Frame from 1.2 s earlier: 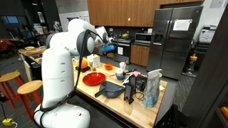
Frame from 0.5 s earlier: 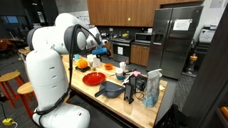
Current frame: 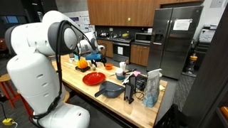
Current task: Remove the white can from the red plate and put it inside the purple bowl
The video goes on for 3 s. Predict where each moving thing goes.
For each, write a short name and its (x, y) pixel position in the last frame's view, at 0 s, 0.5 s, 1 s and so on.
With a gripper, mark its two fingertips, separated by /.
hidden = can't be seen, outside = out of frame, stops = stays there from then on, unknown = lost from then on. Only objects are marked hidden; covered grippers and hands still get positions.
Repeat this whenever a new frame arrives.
gripper: (105, 66)/(97, 67) (98, 73)/(90, 72) (90, 80)/(83, 77) (90, 81)/(83, 78) (94, 81)/(87, 78) (95, 80)/(88, 77) (95, 80)/(88, 77)

